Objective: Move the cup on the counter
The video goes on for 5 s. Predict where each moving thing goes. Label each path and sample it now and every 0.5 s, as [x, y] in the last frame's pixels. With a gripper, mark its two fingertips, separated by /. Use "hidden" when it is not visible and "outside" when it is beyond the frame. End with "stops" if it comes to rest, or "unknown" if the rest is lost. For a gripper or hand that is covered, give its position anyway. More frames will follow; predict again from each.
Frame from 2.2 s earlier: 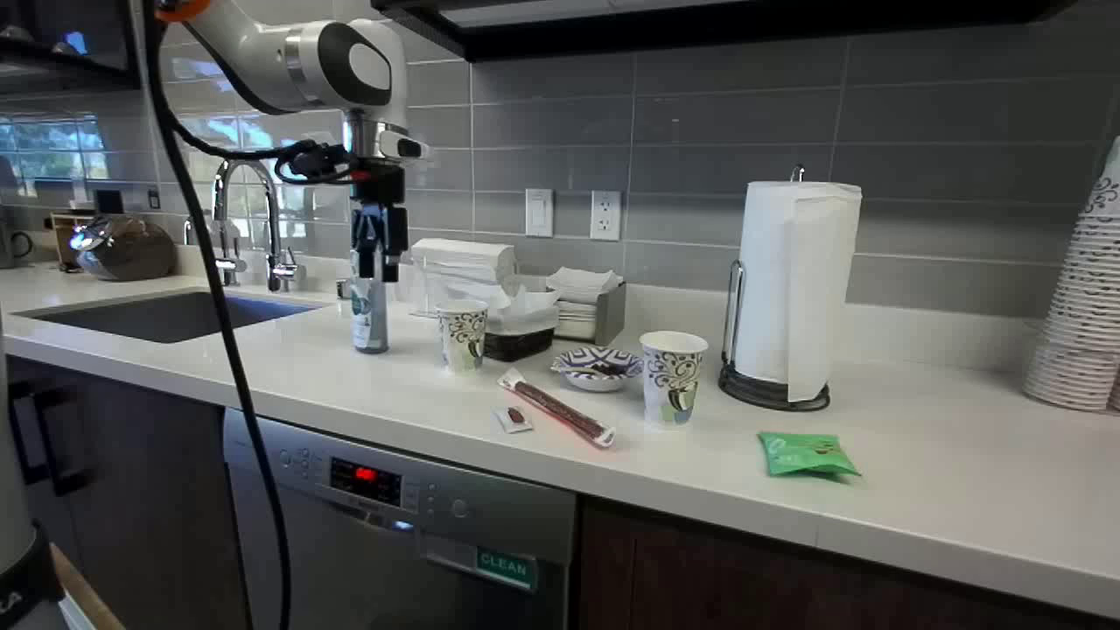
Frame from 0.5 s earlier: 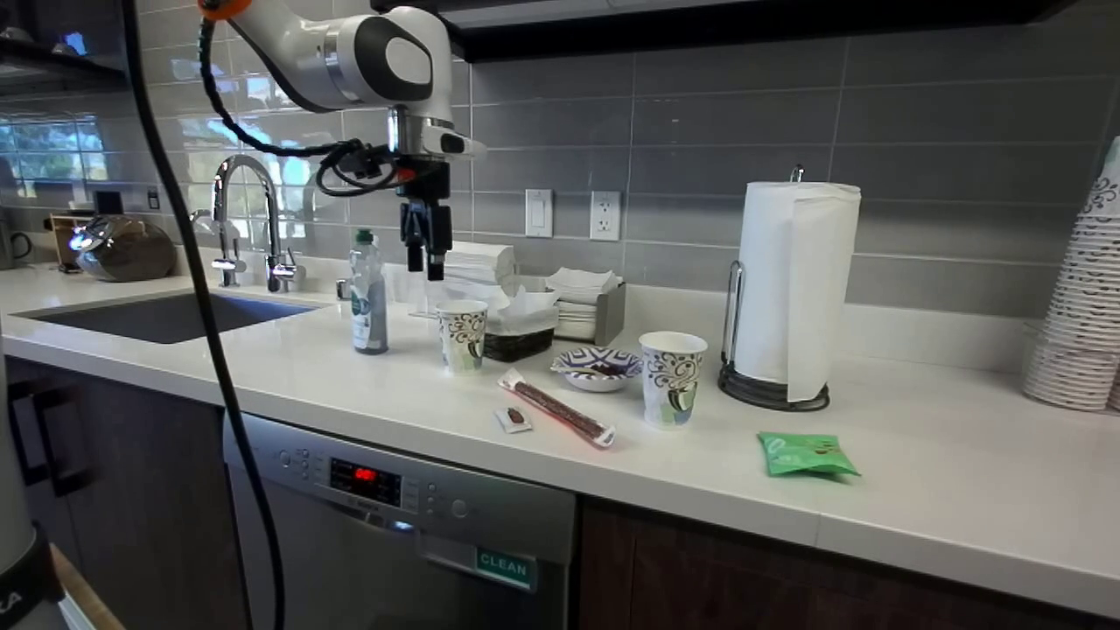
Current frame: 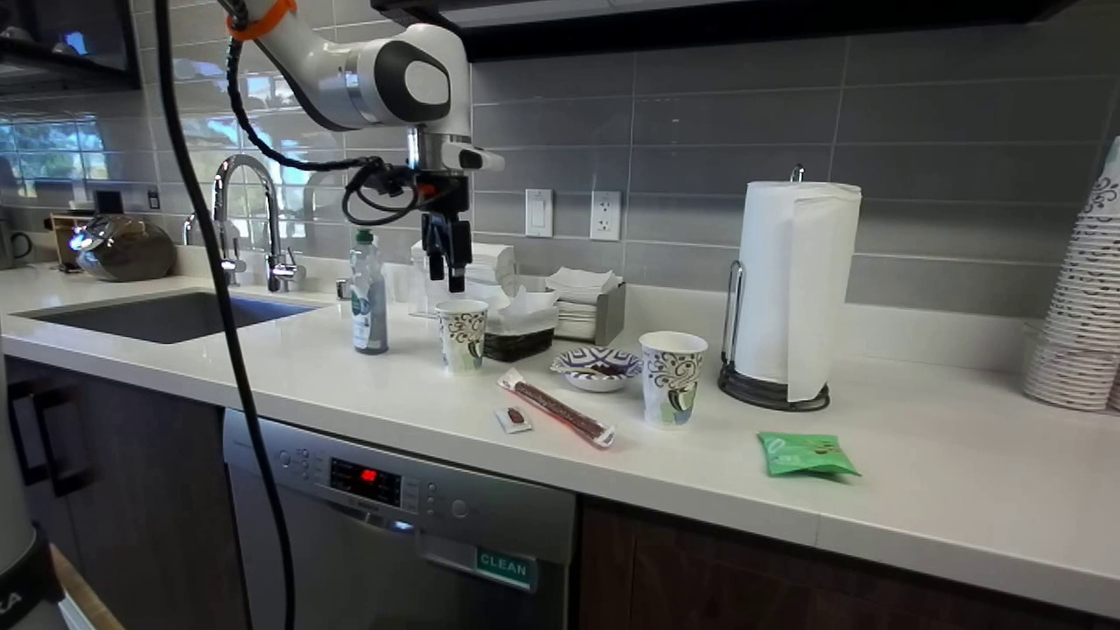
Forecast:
patterned paper cup: [462, 336] [462, 336] [462, 336] [462, 337] [457, 310] [452, 276] [446, 241] [442, 239] [438, 237] [434, 237] [426, 247]
gripper: [459, 291]/[439, 280] [472, 306]/[454, 293] [478, 318]/[468, 310] [476, 320]/[470, 315] [458, 311]/[458, 310] [449, 264]/[449, 264] [459, 226]/[458, 226] [452, 228]/[451, 227] [455, 224]/[454, 223] [453, 224]/[452, 223] [446, 237]/[445, 236]

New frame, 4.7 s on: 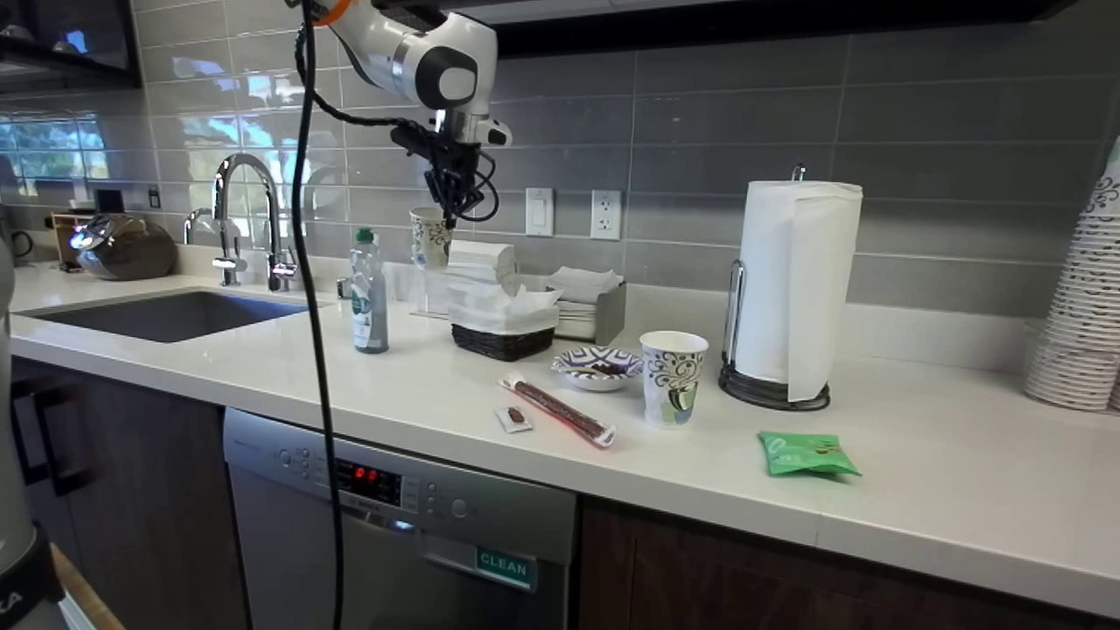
patterned paper cup: [431, 238] [422, 254] [418, 275] [418, 288] [421, 296] stops
gripper: [450, 229]/[449, 228] [441, 245]/[440, 245] [438, 264]/[437, 264] [438, 276]/[437, 275] [438, 281]/[436, 281] [441, 288]/[440, 288] [448, 281]/[433, 276] [474, 248]/[441, 238] [465, 238]/[431, 227] [477, 232]/[449, 215] [404, 219]/[383, 197]

